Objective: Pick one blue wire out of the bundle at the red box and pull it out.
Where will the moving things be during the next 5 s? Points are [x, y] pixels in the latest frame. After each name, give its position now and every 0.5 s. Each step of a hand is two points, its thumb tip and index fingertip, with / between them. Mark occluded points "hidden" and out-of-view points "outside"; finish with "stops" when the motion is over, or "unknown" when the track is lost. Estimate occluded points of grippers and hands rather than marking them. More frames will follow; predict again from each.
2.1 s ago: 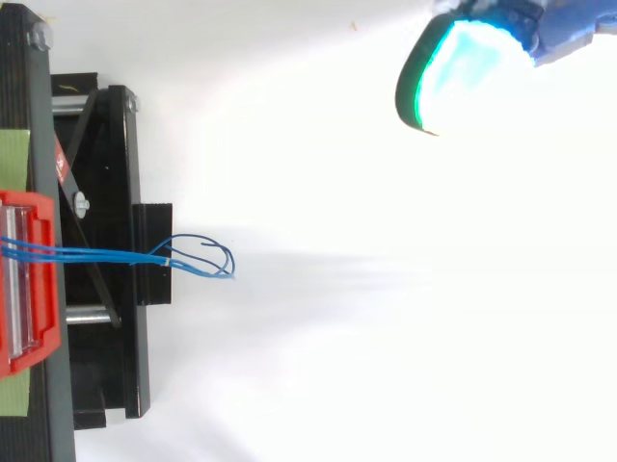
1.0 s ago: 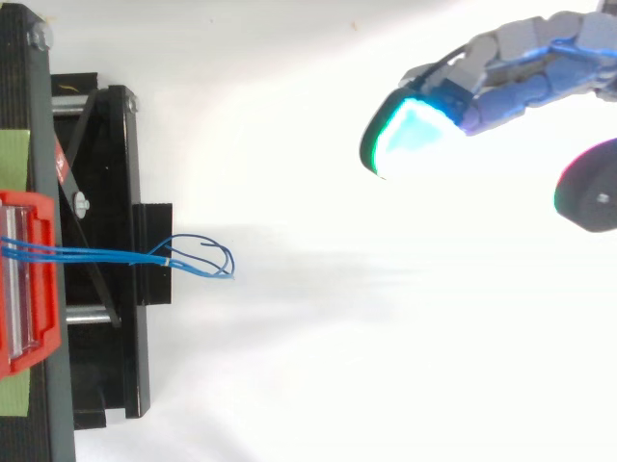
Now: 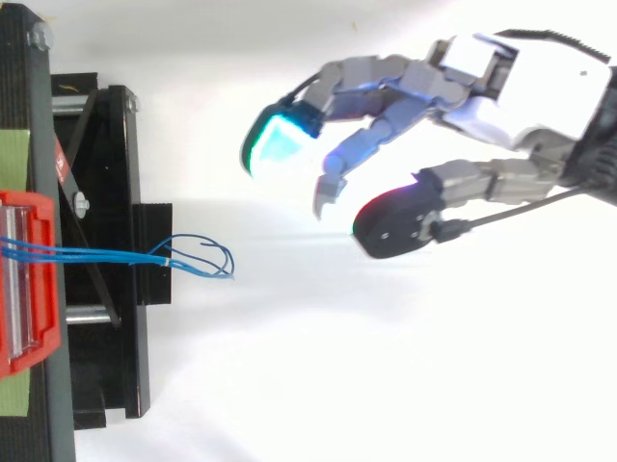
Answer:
blue wire bundle: [121, 256] [121, 256] [121, 256] [121, 256] [121, 255] [120, 249] [130, 265] [132, 266] [134, 246] [135, 223] [133, 210]
robot hand: [349, 228]/[265, 175] [236, 250]/[176, 219] [214, 267]/[154, 234] [191, 285]/[132, 248] [173, 296]/[115, 258] [169, 284]/[115, 251] [152, 323]/[99, 303] [152, 334]/[99, 310] [168, 308]/[118, 288] [183, 279]/[136, 263] [185, 261]/[139, 242]

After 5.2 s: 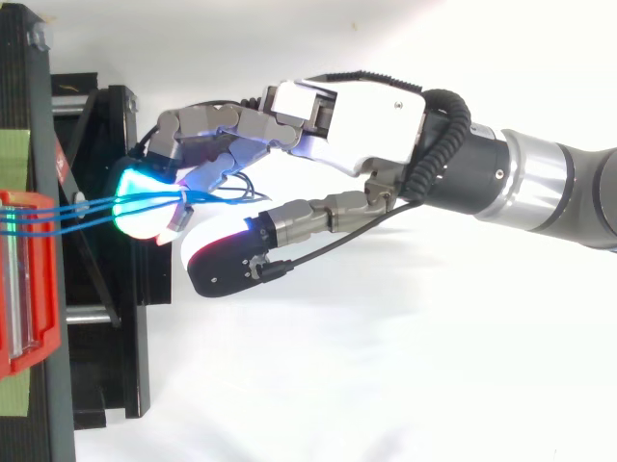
blue wire bundle: [132, 204] [124, 216] [116, 228] [114, 233] [114, 233] [115, 233] [117, 236] [120, 239] [125, 246] [134, 245] [141, 245]
robot hand: [185, 254]/[140, 233] [186, 258]/[141, 236] [187, 261]/[142, 239] [185, 275]/[143, 252] [183, 272]/[146, 254] [177, 259]/[149, 256] [173, 262]/[147, 264] [170, 269]/[146, 271] [179, 294]/[157, 278] [179, 288]/[165, 279] [176, 275]/[170, 280]

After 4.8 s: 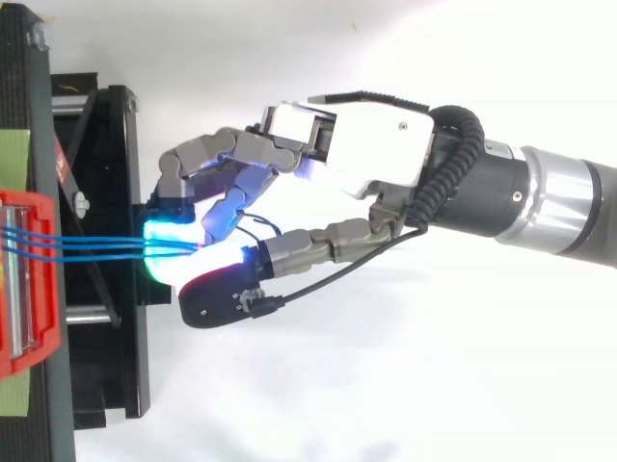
blue wire bundle: [139, 244] [145, 245] [147, 247] [147, 249] [147, 251] [148, 252] [148, 253] [151, 251] [154, 256] [151, 267] [142, 268]
robot hand: [178, 284]/[170, 280] [173, 261]/[172, 279] [171, 266]/[174, 280] [175, 267]/[174, 280] [179, 269]/[174, 280] [185, 285]/[175, 280] [194, 311]/[176, 280] [175, 260]/[179, 279] [177, 270]/[182, 275] [188, 296]/[182, 272] [184, 292]/[177, 272]

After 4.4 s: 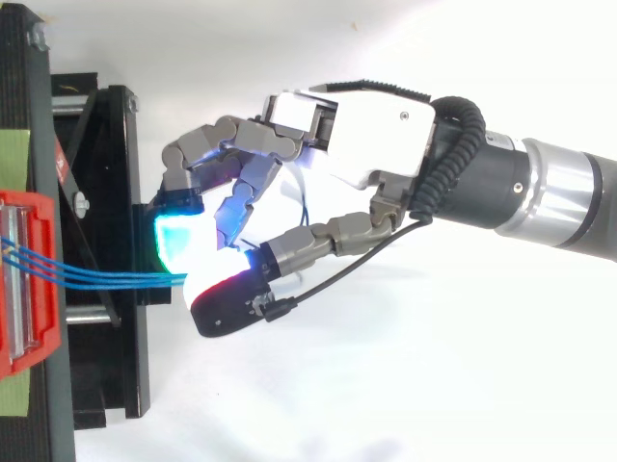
blue wire bundle: [152, 267] [144, 268] [135, 269] [128, 270] [124, 273] [121, 276] [120, 280] [120, 283] [120, 288] [121, 286] [121, 283]
robot hand: [189, 296]/[183, 272] [185, 293]/[178, 272] [181, 289]/[172, 272] [177, 289]/[167, 272] [175, 303]/[163, 278] [174, 317]/[159, 285] [176, 334]/[158, 299] [167, 323]/[156, 304] [165, 346]/[148, 311] [166, 340]/[150, 309] [160, 315]/[154, 306]

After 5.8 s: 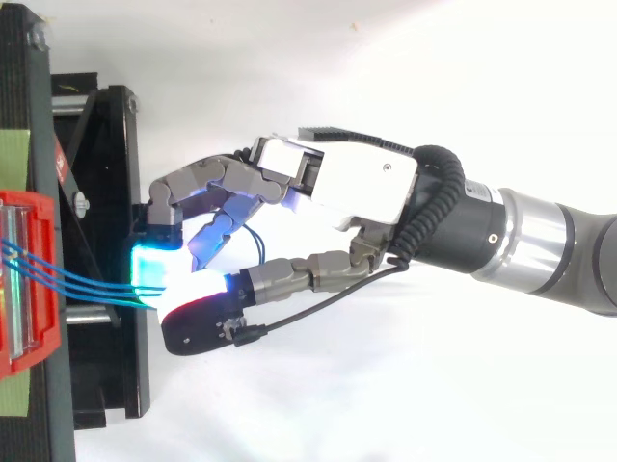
blue wire bundle: [130, 283] [132, 294] [128, 293] [124, 291] [120, 292] [120, 306] [119, 310] [115, 308] [113, 312] [115, 314] [118, 315]
robot hand: [160, 313]/[156, 303] [171, 330]/[160, 304] [170, 320]/[164, 304] [169, 313]/[165, 302] [169, 329]/[159, 304] [169, 370]/[158, 327] [162, 360]/[158, 335] [147, 354]/[146, 328] [142, 366]/[137, 334] [141, 367]/[135, 337] [145, 371]/[139, 338]

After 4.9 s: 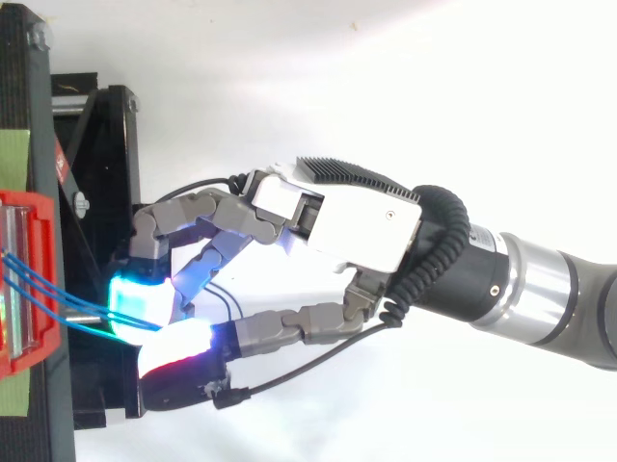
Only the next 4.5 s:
blue wire bundle: [118, 314] [121, 316] [121, 317] [124, 318] [129, 318] [125, 315] [123, 315] [129, 320] [124, 318] [124, 315]
robot hand: [141, 366]/[136, 338] [147, 368]/[146, 339] [154, 375]/[148, 340] [152, 366]/[148, 339] [143, 350]/[149, 338] [141, 342]/[145, 336] [140, 339]/[142, 337] [147, 371]/[148, 346] [147, 373]/[137, 342] [147, 372]/[136, 336]

